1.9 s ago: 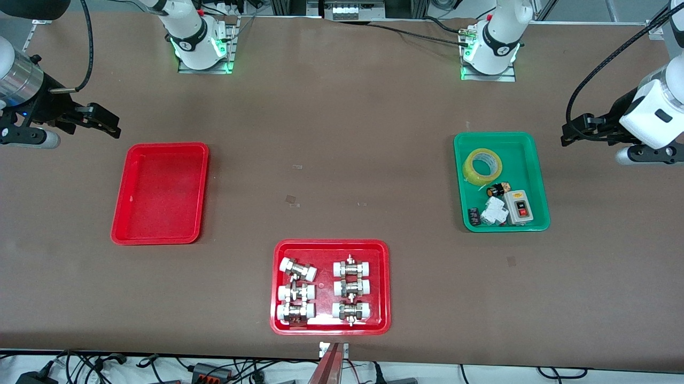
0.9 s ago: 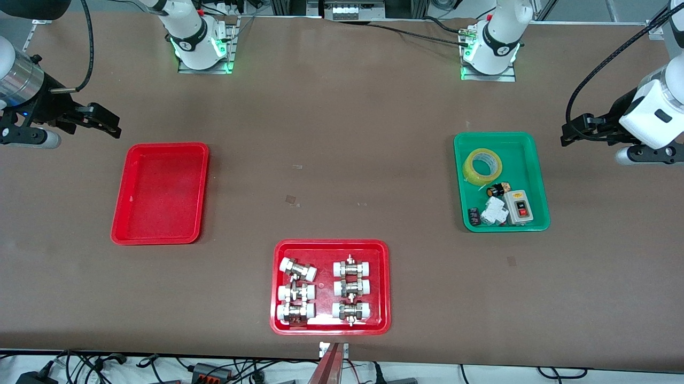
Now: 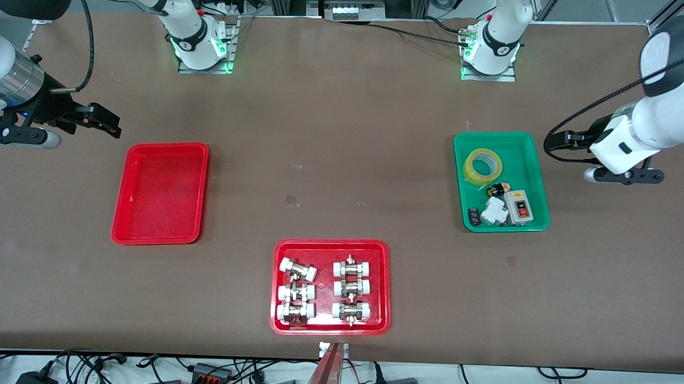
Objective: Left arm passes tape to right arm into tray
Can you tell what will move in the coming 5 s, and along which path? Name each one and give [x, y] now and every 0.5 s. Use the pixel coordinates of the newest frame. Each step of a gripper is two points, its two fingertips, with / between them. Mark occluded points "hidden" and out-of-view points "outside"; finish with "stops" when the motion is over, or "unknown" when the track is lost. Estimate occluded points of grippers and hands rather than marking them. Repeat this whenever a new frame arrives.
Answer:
yellow tape roll: [482, 166] [482, 166] [482, 166] [482, 166] [483, 165] [483, 164] [485, 159] [493, 158] [485, 165] [447, 167] [396, 171]
robot's left gripper: [548, 147]/[585, 149] [522, 152]/[555, 153] [491, 148]/[519, 152] [484, 162]/[511, 164] [482, 163]/[507, 165] [489, 161]/[500, 162] [495, 159]/[501, 159] [503, 159]/[509, 159] [504, 165]/[511, 167] [457, 167]/[465, 170] [409, 172]/[416, 175]
robot's right gripper: [76, 131]/[117, 134] [76, 131]/[117, 134] [76, 131]/[117, 134] [76, 131]/[117, 134] [76, 131]/[117, 134] [76, 131]/[117, 134] [76, 131]/[117, 134] [73, 131]/[115, 134] [73, 131]/[114, 134] [81, 134]/[122, 137] [132, 140]/[165, 138]

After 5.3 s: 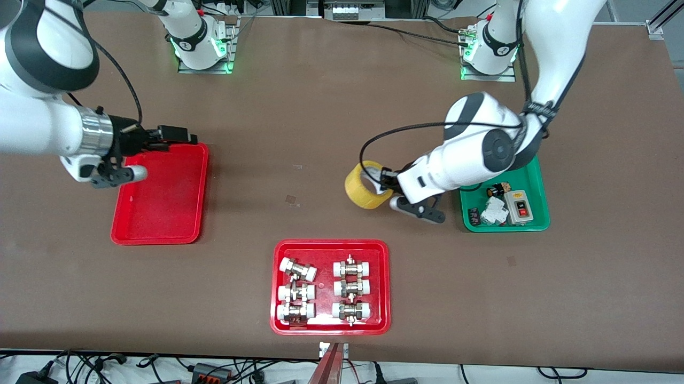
yellow tape roll: [368, 185] [338, 184] [316, 188] [306, 190] [306, 190] [308, 192] [285, 191] [261, 190] [225, 185] [188, 179] [171, 178]
robot's left gripper: [380, 188]/[387, 191] [351, 189]/[357, 192] [327, 190]/[334, 192] [317, 190]/[324, 190] [317, 190]/[324, 191] [318, 192]/[325, 192] [316, 198]/[334, 199] [379, 198]/[410, 203] [434, 181]/[469, 190] [488, 169]/[525, 176] [484, 158]/[521, 164]
robot's right gripper: [170, 148]/[196, 141] [218, 170]/[236, 158] [259, 187]/[277, 174] [276, 195]/[296, 183] [281, 199]/[299, 188] [287, 199]/[299, 192] [286, 203]/[298, 195] [235, 192]/[245, 186] [165, 181]/[173, 174] [151, 180]/[156, 172] [156, 183]/[160, 175]

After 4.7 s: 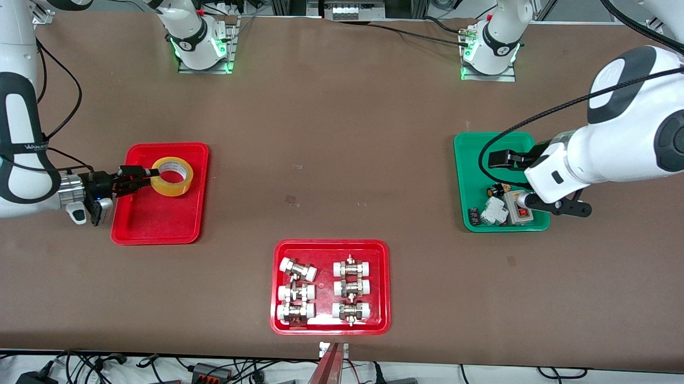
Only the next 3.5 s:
yellow tape roll: [171, 176] [171, 180] [164, 190] stops
robot's left gripper: [490, 164]/[527, 170] [481, 152]/[517, 158] [482, 148]/[519, 154] [508, 156]/[547, 154] [522, 165]/[565, 165] [532, 158]/[578, 160] [548, 160]/[592, 161] [570, 137]/[615, 141]
robot's right gripper: [154, 180]/[158, 172] [154, 186]/[160, 175] [135, 204]/[149, 183] [107, 197]/[137, 179] [76, 146]/[116, 138] [61, 126]/[104, 126] [57, 123]/[100, 126] [54, 125]/[98, 128]

